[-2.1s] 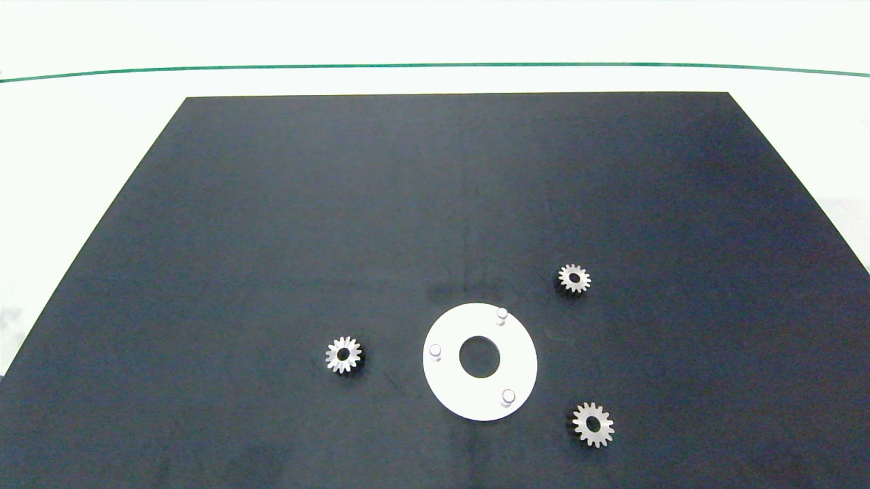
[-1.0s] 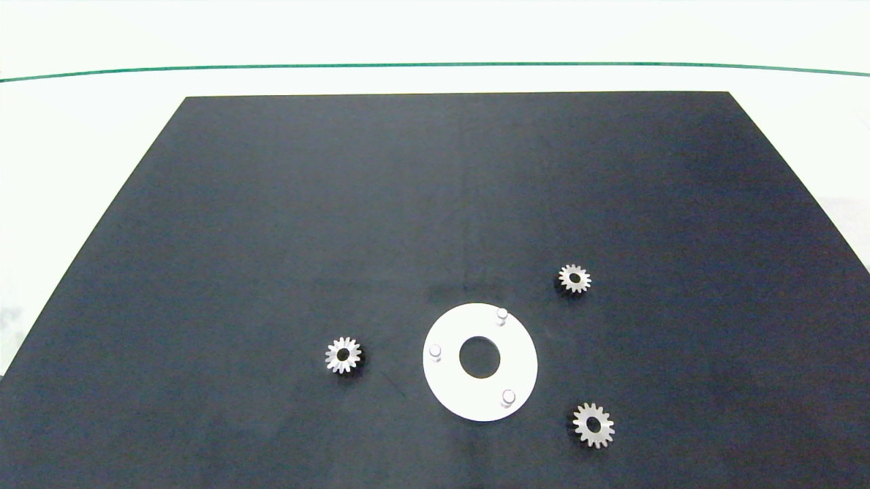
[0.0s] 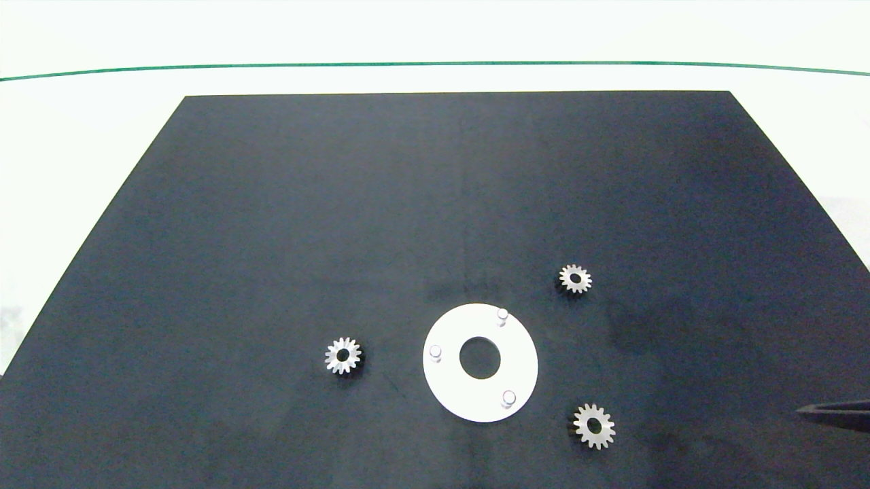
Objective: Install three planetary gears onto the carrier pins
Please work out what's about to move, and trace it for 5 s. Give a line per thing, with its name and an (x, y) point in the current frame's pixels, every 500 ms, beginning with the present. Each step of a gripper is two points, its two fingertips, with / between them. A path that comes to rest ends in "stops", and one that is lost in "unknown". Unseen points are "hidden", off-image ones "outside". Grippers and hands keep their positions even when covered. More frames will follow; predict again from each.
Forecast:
small silver gear: (593, 425) (593, 425) (593, 425) (593, 425) (593, 425) (592, 429) (590, 428) (580, 419) (559, 408) (533, 404) (514, 402)
robot's right gripper: outside/(815, 411) outside/(685, 398) (599, 482)/(635, 399) (581, 469)/(613, 402) (572, 454)/(598, 404) (577, 444)/(597, 407) (581, 439)/(594, 413) (569, 412)/(580, 392) (550, 417)/(561, 394) (522, 411)/(534, 387) (501, 409)/(512, 387)

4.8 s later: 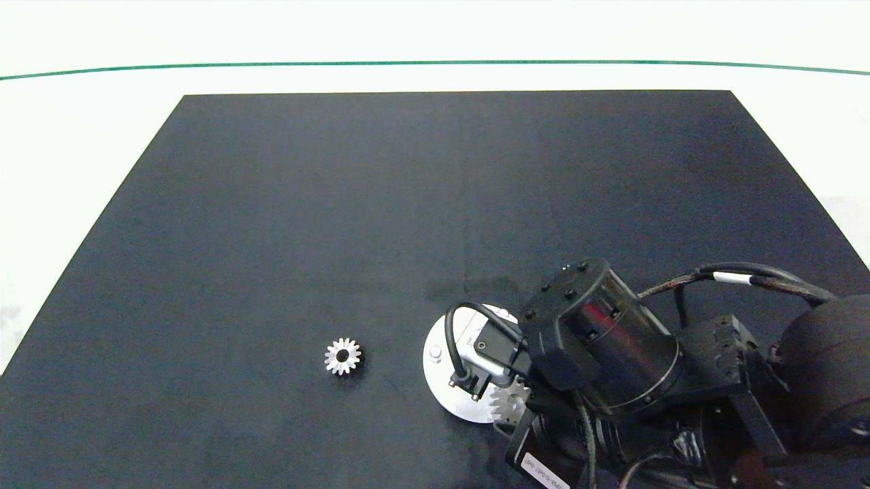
small silver gear: (514, 403) (515, 400) (516, 397) (511, 387) (508, 384) stops
robot's right gripper: (505, 409)/(516, 386) (502, 407)/(513, 385) (513, 404)/(524, 383) (503, 389)/(515, 369) (484, 419)/(530, 341) (485, 415)/(531, 338) (481, 379)/(534, 305) (514, 355)/(570, 284) (524, 359)/(579, 291) (518, 364)/(572, 296) (507, 360)/(560, 295)

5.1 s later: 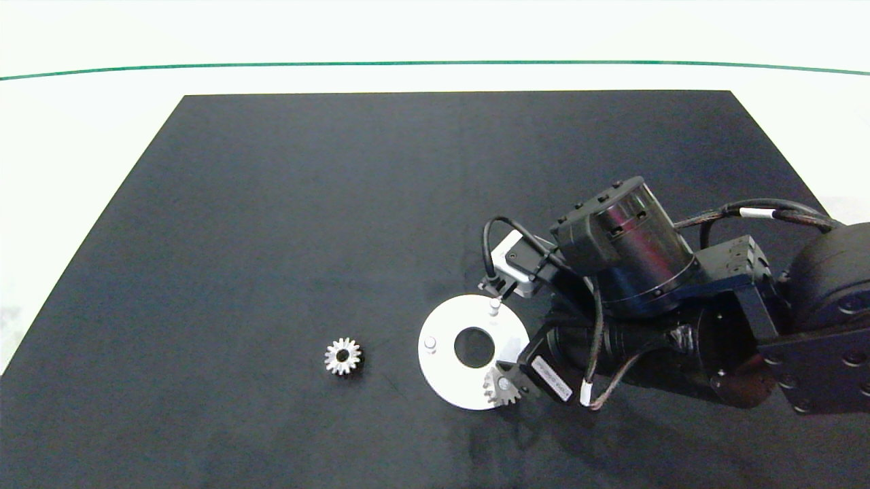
robot's right gripper: (504, 358)/(556, 293) (546, 319)/(604, 265) (586, 308)/(649, 274) (562, 292)/(622, 262) (547, 293)/(600, 266) (548, 292)/(591, 270) (553, 286)/(588, 269) (560, 283)/(585, 271) (565, 282)/(582, 274) (570, 283)/(579, 279) (567, 282)/(572, 279)

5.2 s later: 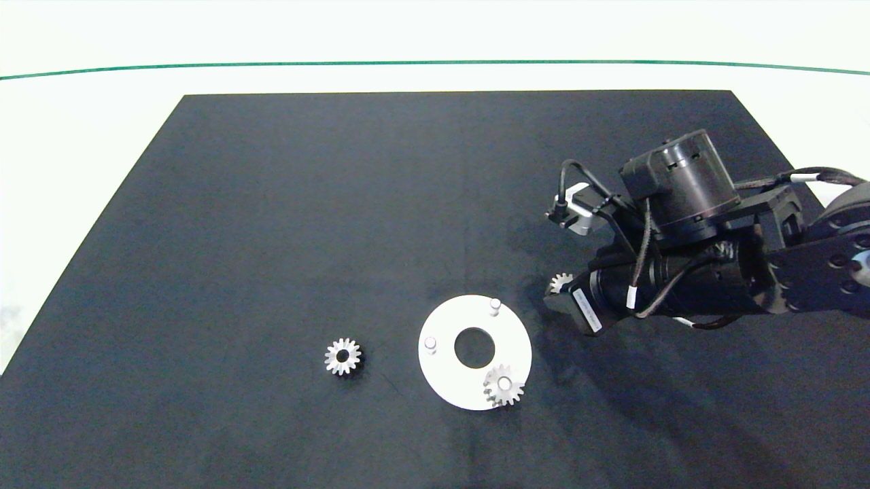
small silver gear: (564, 288) (538, 289) (520, 299) (510, 296) (505, 295) (501, 294) (498, 295) (497, 297) (496, 300) stops
robot's right gripper: (561, 288)/(566, 285) (533, 291)/(538, 287) (516, 299)/(521, 294) (508, 296)/(513, 292) (501, 295)/(506, 291) (499, 295)/(504, 291) (493, 292)/(498, 287) (491, 296)/(496, 292) (490, 298)/(495, 294) (465, 323)/(519, 277) (491, 308)/(551, 263)

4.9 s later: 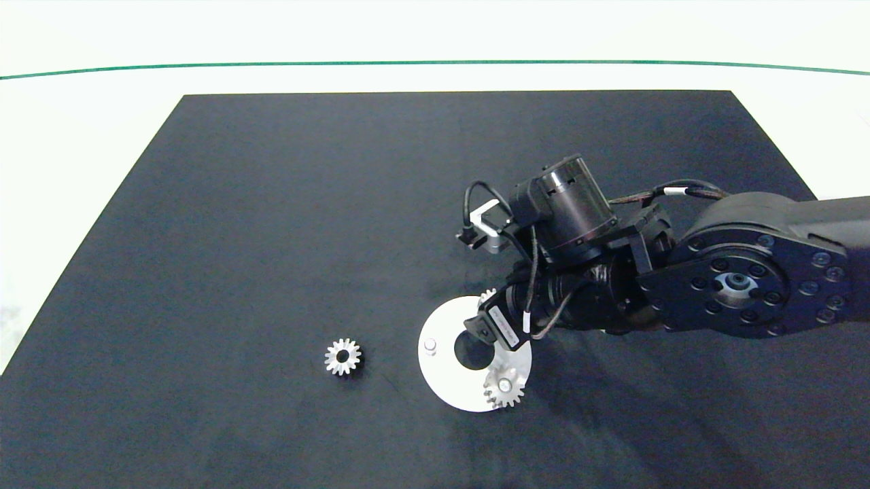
robot's left gripper: outside outside outside outside (61, 428)/outside (120, 386)/(199, 455) (188, 362)/(258, 421) (254, 349)/(316, 407) (282, 346)/(342, 402) (307, 345)/(363, 399) (317, 345)/(364, 389)
robot's right gripper: (470, 319)/(526, 274) (683, 272)/(781, 225) outside outside stops

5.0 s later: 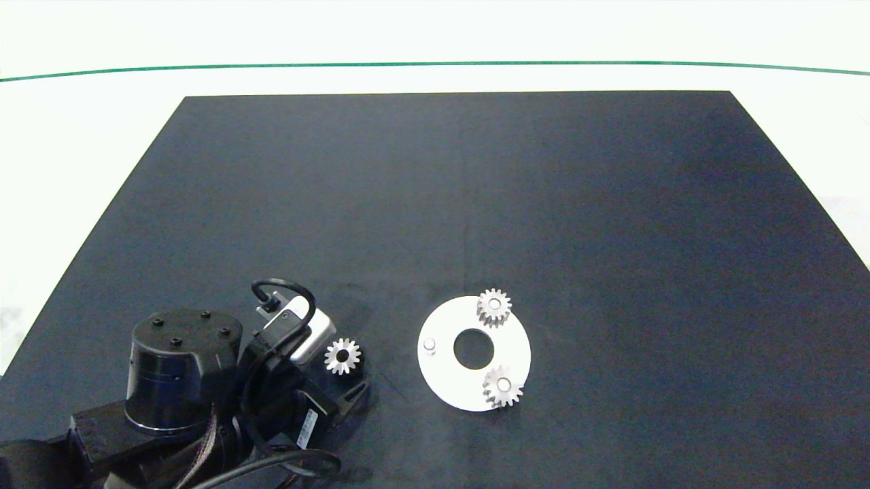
small silver gear: (344, 356) (344, 356) (344, 356) (344, 355) (344, 355) (345, 360) (360, 355) (390, 352) (416, 352) (423, 348) (428, 350)
robot's left gripper: (317, 345)/(364, 389) (325, 348)/(362, 384) (331, 349)/(359, 376) (334, 356)/(354, 375) (340, 359)/(351, 370) (341, 372)/(347, 378) (358, 361)/(365, 368) (389, 357)/(396, 366) (414, 356)/(421, 365) (419, 350)/(426, 358) (426, 352)/(432, 360)

